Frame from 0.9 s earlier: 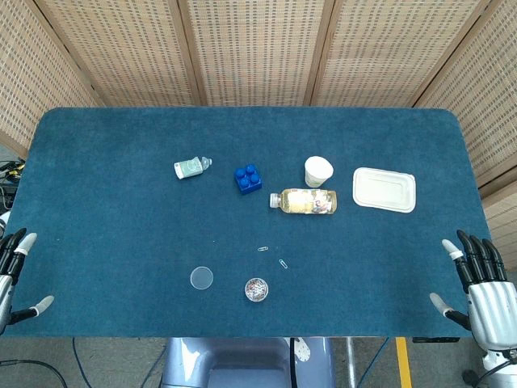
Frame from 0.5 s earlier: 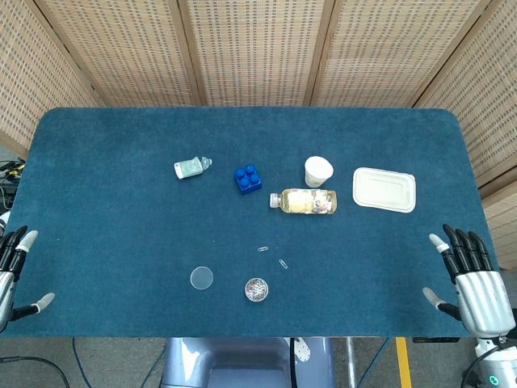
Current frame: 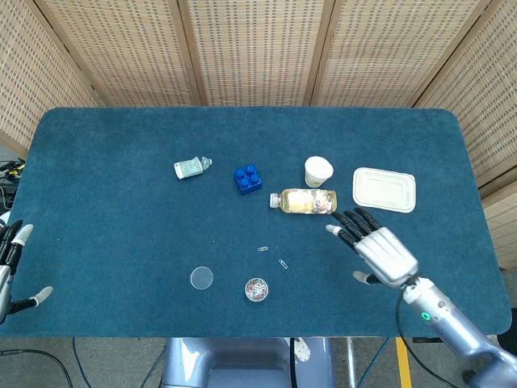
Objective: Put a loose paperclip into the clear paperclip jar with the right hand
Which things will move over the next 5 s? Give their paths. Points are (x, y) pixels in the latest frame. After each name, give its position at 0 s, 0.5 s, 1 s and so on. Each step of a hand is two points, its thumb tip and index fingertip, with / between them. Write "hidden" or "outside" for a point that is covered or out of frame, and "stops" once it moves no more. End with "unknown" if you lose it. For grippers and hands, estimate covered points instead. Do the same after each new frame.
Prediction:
silver paperclip: (263, 249) (263, 249) (263, 249) (263, 249) (263, 249) (263, 249) (263, 249) (263, 249) (263, 249) (257, 265) hidden
right robot hand: (355, 274)/(327, 227) (298, 261)/(280, 235) (264, 252)/(254, 241) (263, 252)/(255, 244) (264, 253)/(256, 246) (265, 253)/(259, 247) (267, 252)/(262, 247) (267, 251)/(263, 246) (266, 250)/(263, 246) (260, 265)/(257, 261) (253, 284)/(249, 280)

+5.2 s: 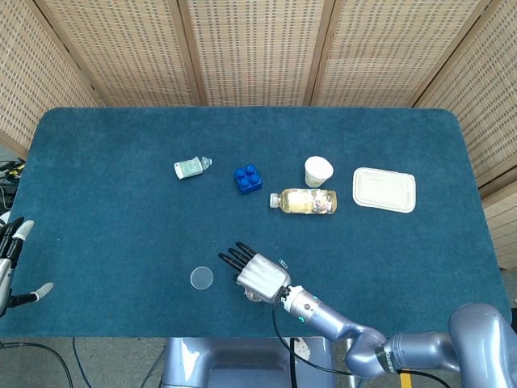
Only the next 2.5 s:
right robot hand: (250, 291)/(246, 287) (253, 292)/(248, 287) (255, 291)/(248, 284) (263, 283)/(250, 270) (328, 266)/(313, 233) (393, 270)/(382, 218)

